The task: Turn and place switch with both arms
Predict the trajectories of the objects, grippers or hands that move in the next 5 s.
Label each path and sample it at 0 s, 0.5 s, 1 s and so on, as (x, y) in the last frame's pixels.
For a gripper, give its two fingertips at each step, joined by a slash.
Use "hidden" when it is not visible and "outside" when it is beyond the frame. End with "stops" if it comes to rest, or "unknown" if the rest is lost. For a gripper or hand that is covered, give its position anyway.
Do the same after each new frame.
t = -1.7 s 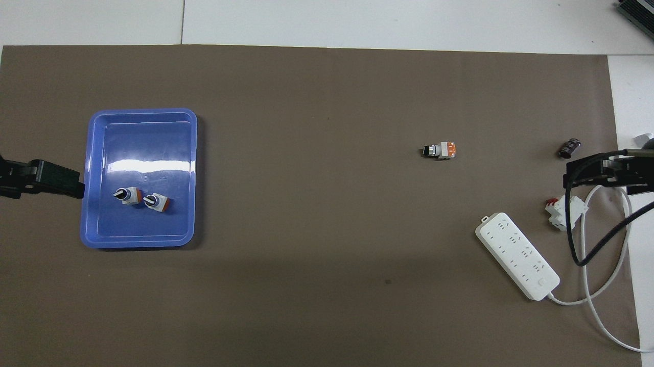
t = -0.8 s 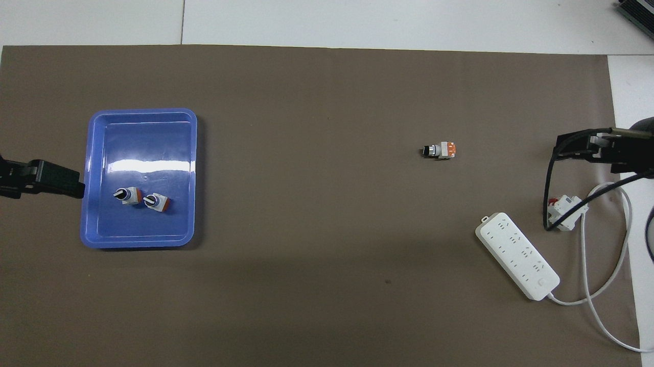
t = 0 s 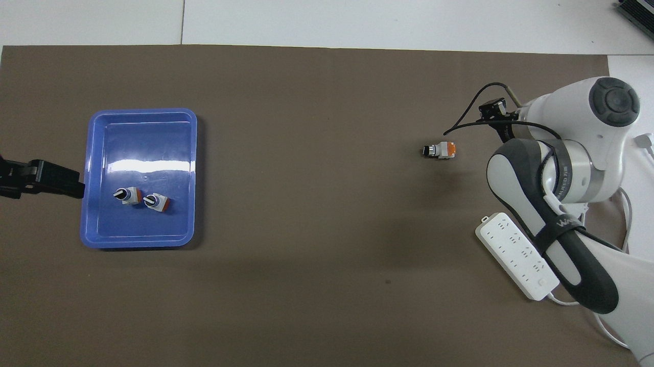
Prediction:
rotary switch with black knob and orange base: (439, 151) (439, 151) (439, 151) (439, 146) (405, 128) (348, 124) (274, 156) (259, 173) (254, 185) stops
left gripper: (80, 190)/(85, 191) (80, 190)/(85, 191) (80, 190)/(85, 191) (80, 190)/(85, 191) (80, 190)/(85, 191) (81, 190)/(86, 191) (131, 190)/(137, 191) (161, 190)/(171, 193) (188, 190)/(202, 193) (230, 186)/(239, 187) (239, 186)/(241, 187)
right gripper: (483, 110)/(497, 131) (465, 122)/(472, 148) (447, 134)/(447, 165) (445, 136)/(447, 154) (413, 117)/(416, 136) (356, 112)/(359, 137) (283, 142)/(284, 171) (266, 157)/(268, 188) (262, 168)/(265, 199) stops

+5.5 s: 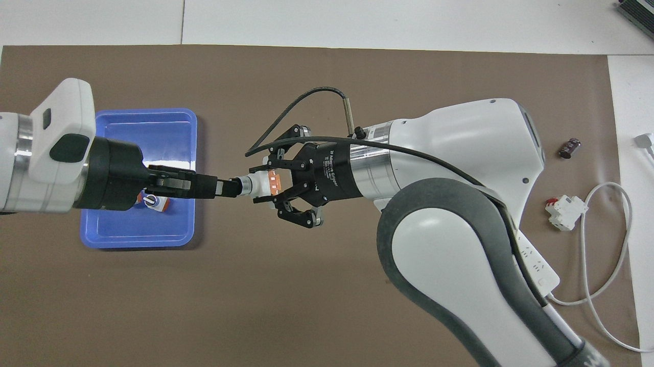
rotary switch with black knob and orange base: (255, 185) (258, 186) (266, 185) (271, 177) (272, 175) (272, 176) (274, 180) (272, 176) (232, 166) (195, 165) (165, 167)
left gripper: (239, 188)/(241, 187) (243, 187)/(243, 190) (251, 182)/(250, 190) (257, 173)/(257, 183) (259, 170)/(259, 180) (260, 170)/(260, 180) (262, 171)/(262, 180) (261, 168)/(261, 178) (225, 161)/(224, 170) (189, 161)/(187, 170) (160, 163)/(158, 171)
right gripper: (263, 168)/(266, 199) (265, 169)/(268, 200) (271, 168)/(274, 199) (276, 162)/(279, 192) (277, 160)/(280, 191) (276, 161)/(279, 193) (275, 164)/(282, 206) (300, 159)/(325, 219) (355, 144)/(384, 183) (407, 137)/(427, 153) (490, 140)/(493, 149)

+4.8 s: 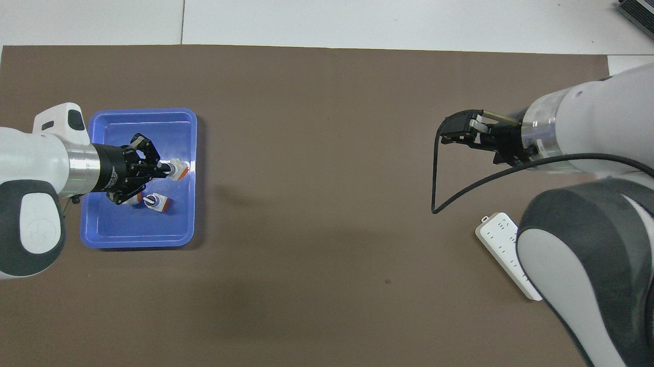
rotary switch with black knob and orange base: (175, 169) (157, 165) (150, 165) (147, 169) (148, 173) stops
left gripper: (169, 165)/(167, 173) (152, 161)/(150, 169) (146, 161)/(144, 168) (142, 164)/(142, 171) (145, 155)/(145, 160) (146, 146)/(145, 150) (135, 143)/(137, 144) (101, 141)/(105, 143) (104, 155)/(108, 158) (93, 173)/(97, 176) (73, 185)/(79, 187)
right gripper: (440, 134)/(450, 142) (536, 146)/(533, 156) (563, 152)/(560, 161) (563, 156)/(560, 165) (562, 157)/(559, 166) (565, 157)/(562, 166) (581, 157)/(577, 167) (585, 166)/(581, 176) (580, 166)/(574, 176) stops

